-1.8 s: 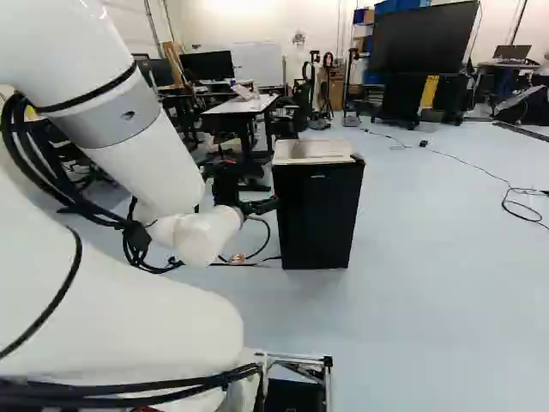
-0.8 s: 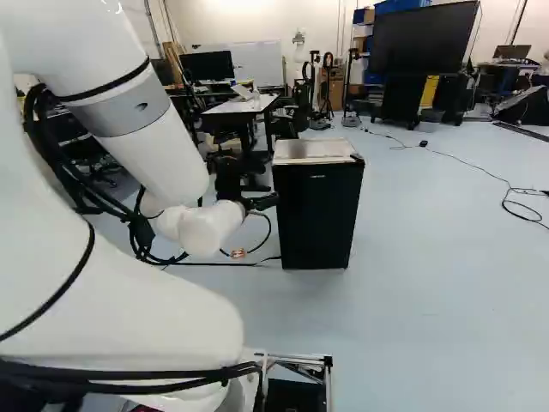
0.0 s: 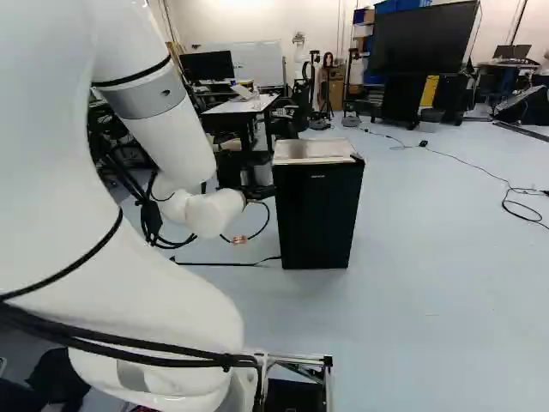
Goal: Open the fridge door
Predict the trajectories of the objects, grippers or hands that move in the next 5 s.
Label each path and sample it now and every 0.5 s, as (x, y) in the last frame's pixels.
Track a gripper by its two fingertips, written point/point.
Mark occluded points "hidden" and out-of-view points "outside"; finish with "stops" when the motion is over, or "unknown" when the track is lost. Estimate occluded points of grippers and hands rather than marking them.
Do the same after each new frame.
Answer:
black gripper with orange fingertips: (238, 183)/(277, 190) (237, 175)/(274, 184) (237, 169)/(271, 179) (237, 164)/(270, 175) (238, 160)/(270, 174) (238, 158)/(267, 175) (236, 159)/(263, 178) (235, 163)/(261, 183) (241, 171)/(262, 190) (250, 176)/(266, 194) (253, 176)/(268, 195)

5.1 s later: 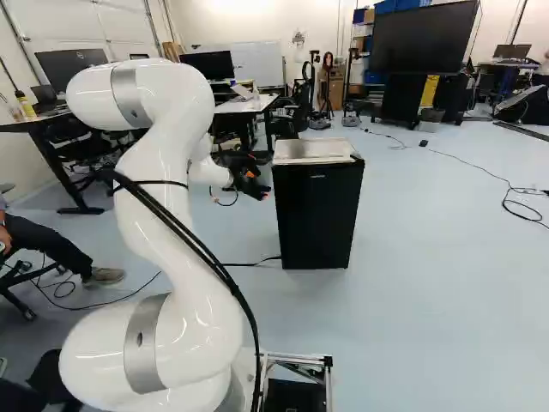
black mini fridge door: (317, 215) (317, 215) (317, 215) (317, 215) (317, 215) (319, 220) (320, 222) (322, 226) (328, 233) (336, 240) (346, 244)
black gripper with orange fingertips: (254, 176)/(269, 195) (259, 176)/(272, 195) (261, 170)/(276, 190) (264, 169)/(280, 188) (269, 168)/(285, 188) (276, 171)/(291, 193) (284, 176)/(297, 201) (293, 183)/(303, 211) (304, 192)/(311, 225) (316, 203)/(317, 237) (320, 204)/(320, 238)

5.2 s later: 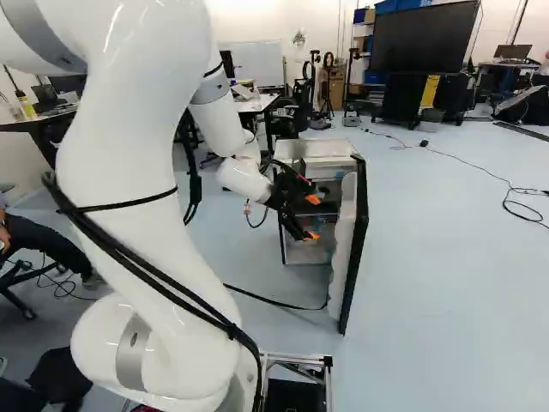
black mini fridge door: (349, 245) (350, 245) (350, 245) (351, 245) (362, 246) (372, 246) (382, 245) (388, 245) stops
black gripper with orange fingertips: (320, 203)/(320, 237) (329, 198)/(327, 232) (343, 199)/(338, 233) (358, 202)/(351, 236) (375, 204)/(365, 239) (392, 204)/(380, 239) (410, 205)/(396, 239) (421, 205)/(406, 240) (407, 199)/(401, 235) (384, 191)/(389, 227) (357, 189)/(374, 222)

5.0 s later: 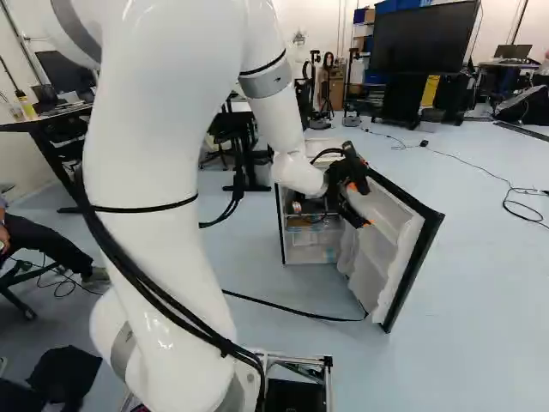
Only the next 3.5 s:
black gripper with orange fingertips: (357, 189)/(374, 222) (343, 189)/(363, 219) (329, 188)/(353, 216) (315, 188)/(342, 213) (301, 187)/(331, 208) (286, 186)/(320, 203) (264, 190)/(304, 200) (245, 195)/(289, 200)

